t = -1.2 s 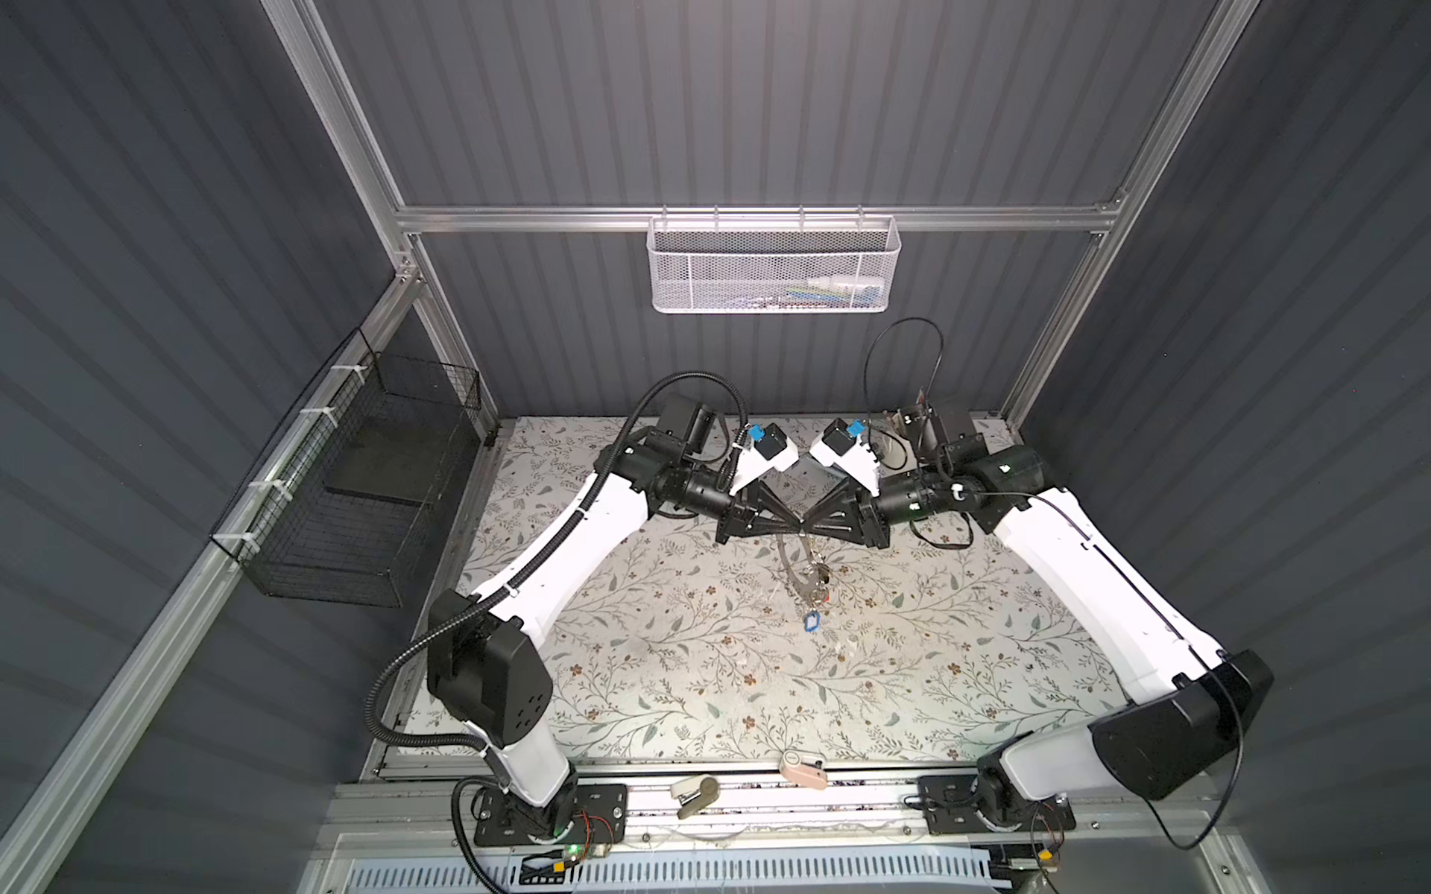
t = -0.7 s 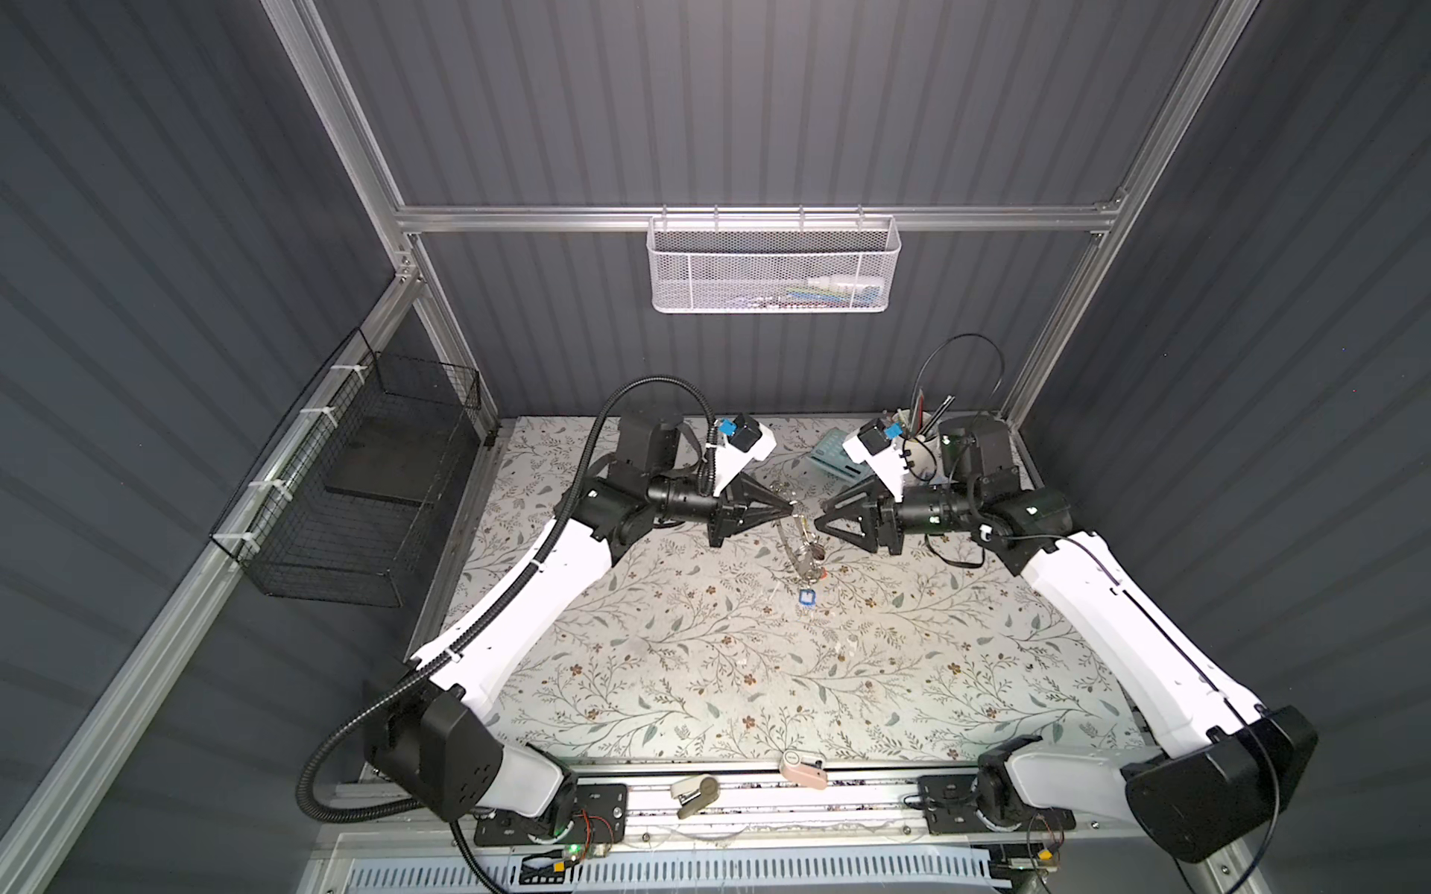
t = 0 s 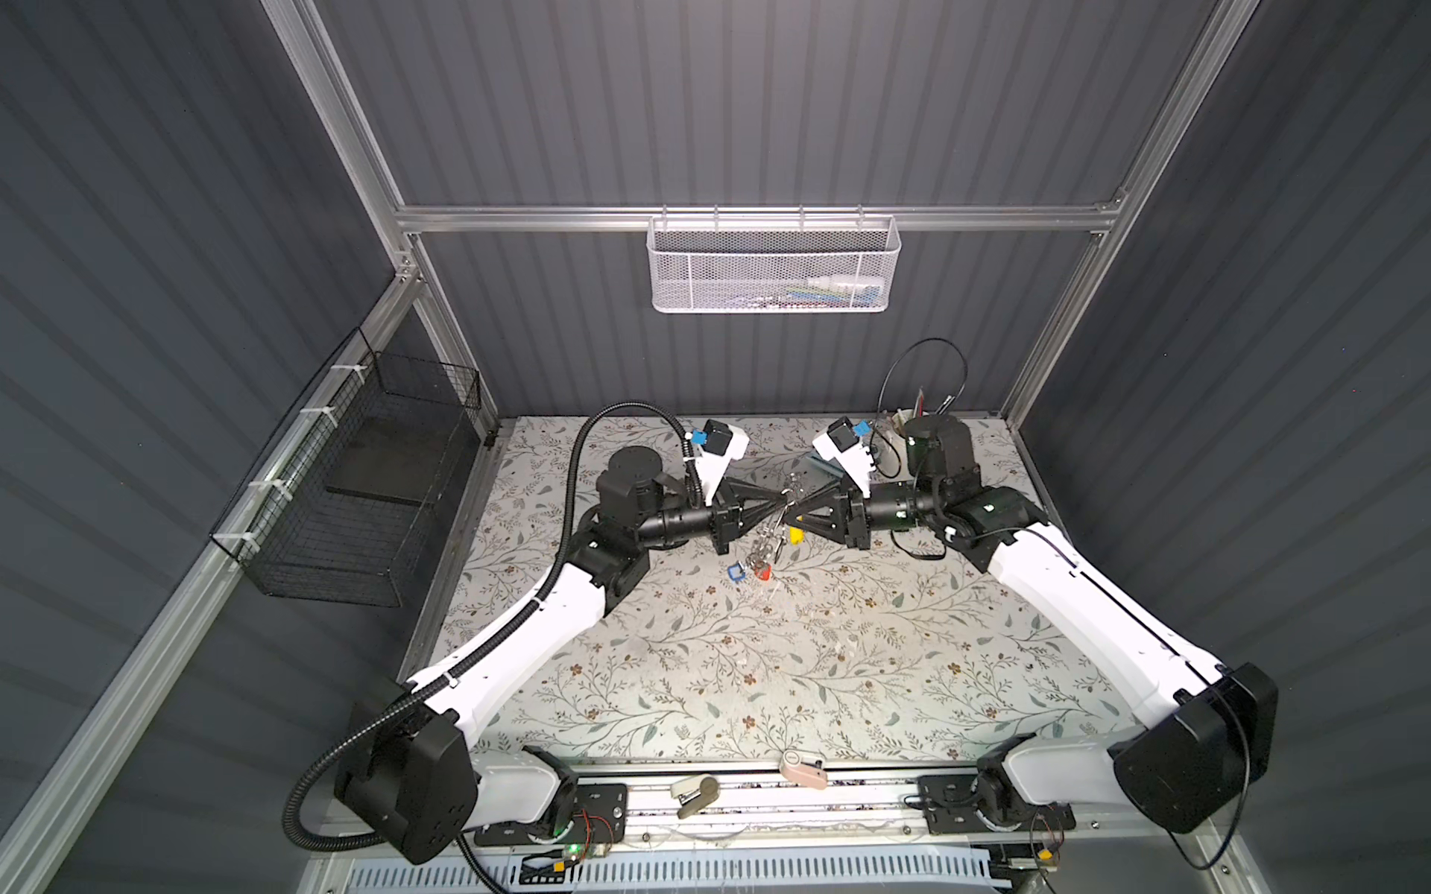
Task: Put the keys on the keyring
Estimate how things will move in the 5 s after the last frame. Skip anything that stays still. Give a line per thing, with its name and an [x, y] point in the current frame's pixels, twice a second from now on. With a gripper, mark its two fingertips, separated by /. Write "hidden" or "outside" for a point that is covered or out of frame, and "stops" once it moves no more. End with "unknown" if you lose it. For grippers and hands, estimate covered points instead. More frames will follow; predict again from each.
key with yellow tag: [796, 536] [794, 521] [793, 510] [797, 516] [799, 514] [799, 520] [796, 512] [802, 510] stops
key with red tag: [762, 572] [786, 572] [794, 567] [800, 564] [806, 563] [787, 563] [756, 549] [763, 556] [776, 560] [789, 559] [799, 561]
key with blue tag: [736, 572] [772, 602] [779, 602] [783, 596] [793, 587] [773, 586] [746, 571] [739, 563] [758, 573] [777, 582] [788, 588]
robot's right gripper: [786, 517]/[787, 512] [787, 515]/[789, 510] [787, 517]/[790, 511] [818, 502]/[820, 491] [799, 501]/[800, 491] [792, 497]/[792, 489] stops

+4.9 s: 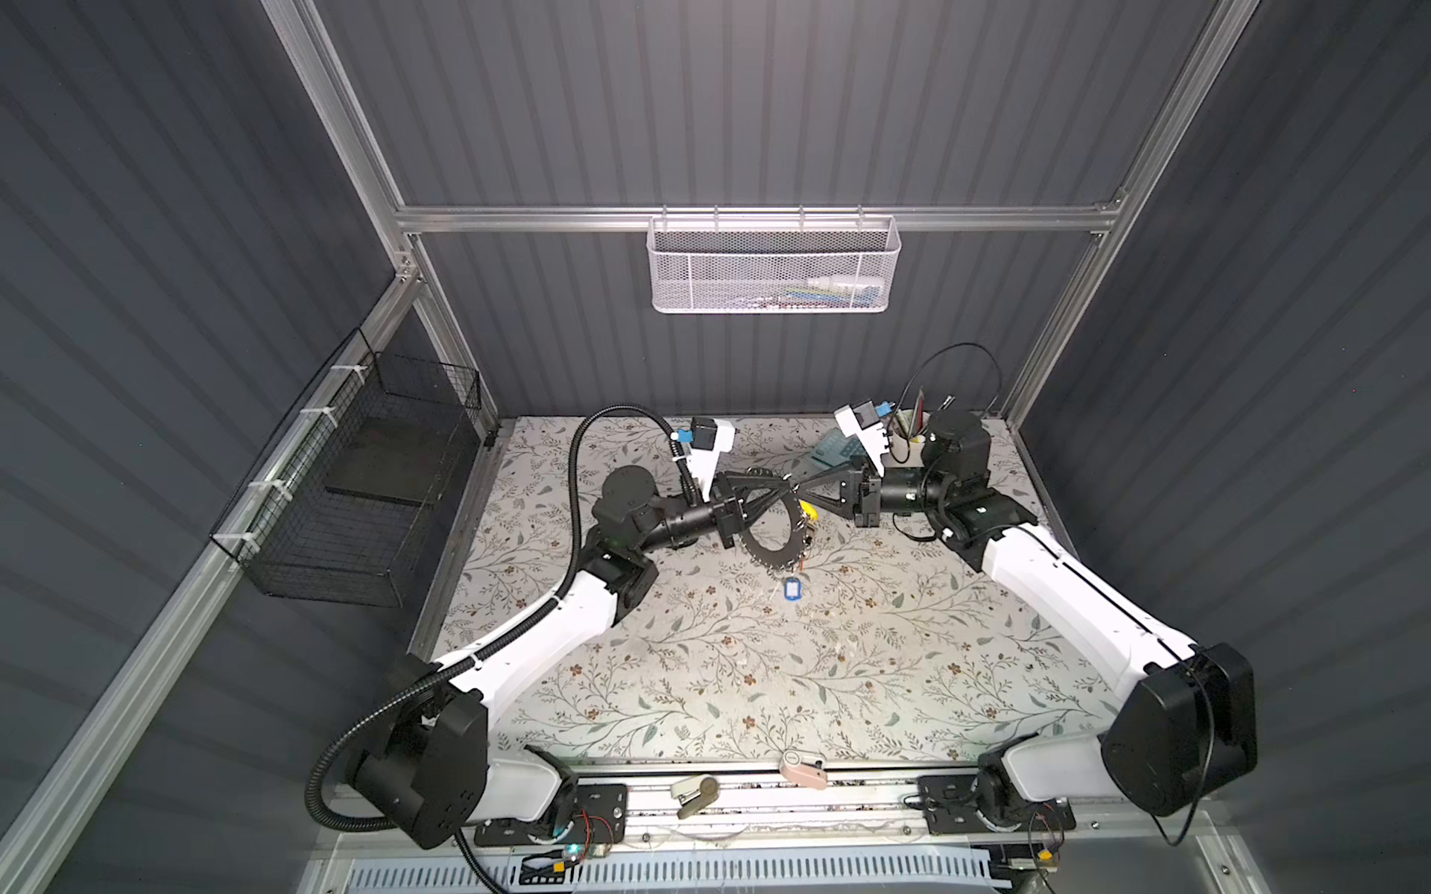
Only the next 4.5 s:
large metal keyring: [771, 521] [781, 522] [791, 526] [788, 540] [827, 569] [834, 582] [808, 583] [794, 583] stops
key with yellow tag: [807, 510] [816, 503] [802, 507] [804, 520] [832, 548] [825, 563] [792, 570] [774, 574] stops
key with red tag: [798, 559] [800, 565] [801, 563] [793, 572] [835, 591] [841, 601] [807, 606] [789, 608] stops
key with blue tag: [791, 588] [780, 589] [788, 586] [777, 598] [826, 629] [841, 631] [822, 634] stops
robot's left gripper: [789, 485]/[790, 485] [788, 488]/[789, 488] [788, 488]/[789, 488] [785, 495]/[785, 496] [811, 533]/[812, 533] [819, 553]/[819, 553] [760, 561]/[769, 563] [651, 509]/[702, 503] [532, 546]/[586, 529] [543, 562]/[595, 553]
robot's right gripper: [794, 492]/[794, 492] [812, 482]/[812, 482] [812, 482]/[812, 478] [828, 469]/[836, 460] [853, 505]/[889, 497] [865, 509]/[904, 504] [866, 508]/[904, 505] [913, 488]/[963, 498] [954, 508]/[1013, 526] [958, 513]/[1015, 527]

